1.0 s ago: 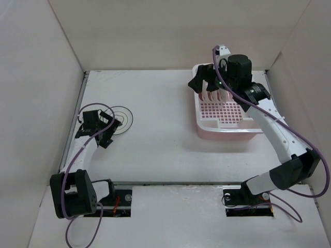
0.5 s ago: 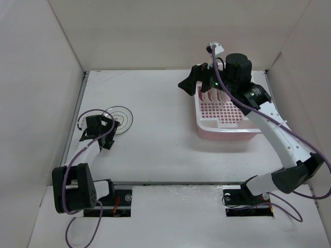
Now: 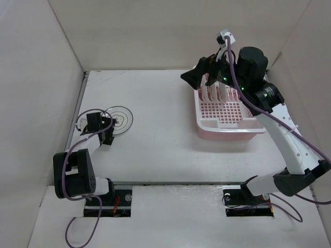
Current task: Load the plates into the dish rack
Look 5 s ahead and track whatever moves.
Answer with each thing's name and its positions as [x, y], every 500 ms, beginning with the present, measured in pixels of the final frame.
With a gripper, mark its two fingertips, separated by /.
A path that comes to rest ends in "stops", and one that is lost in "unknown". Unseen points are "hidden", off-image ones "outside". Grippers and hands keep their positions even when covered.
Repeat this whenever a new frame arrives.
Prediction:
white plate with dark ring pattern: [118, 120] [118, 118] [119, 117] [120, 116] [119, 114] [120, 111] [126, 102] [133, 94] [143, 89] [143, 90] [147, 86]
robot's left gripper: [112, 136]/[115, 123] [113, 135]/[113, 133] [112, 132]/[113, 129] [111, 132]/[112, 126] [110, 127]/[110, 126] [108, 122]/[108, 121] [102, 97]/[102, 96] [111, 92]/[111, 91] [125, 93]/[126, 92] [127, 90]/[127, 89] [130, 84]/[133, 79]
robot's right gripper: [181, 75]/[196, 66] [183, 73]/[198, 64] [185, 72]/[200, 63] [185, 73]/[200, 63] [186, 74]/[201, 64] [185, 75]/[200, 64] [159, 109]/[169, 89] [146, 111]/[152, 91] [142, 114]/[146, 96] [144, 101]/[144, 101] [146, 97]/[146, 97]

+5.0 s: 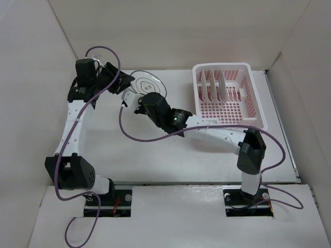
white plate with dark ring pattern: [147, 86] [180, 83] [212, 79] [241, 76] [237, 81] [235, 84] [234, 86] [232, 86] stops
robot's left gripper: [131, 82]/[134, 78] [102, 76]/[118, 62] [104, 105]/[119, 93] [109, 100]/[125, 89] [112, 99]/[128, 89] [113, 99]/[129, 89] [113, 99]/[129, 89] [114, 101]/[130, 90] [116, 101]/[132, 91] [121, 78]/[140, 69] [100, 93]/[119, 81]
robot's right gripper: [146, 97]/[147, 96] [186, 68]/[187, 67] [251, 61]/[251, 61] [239, 76]/[240, 76] [236, 81]/[236, 81] [234, 83]/[235, 83] [234, 86]/[234, 86] [231, 86]/[237, 86] [230, 78]/[245, 78] [233, 63]/[253, 64] [261, 89]/[284, 92]

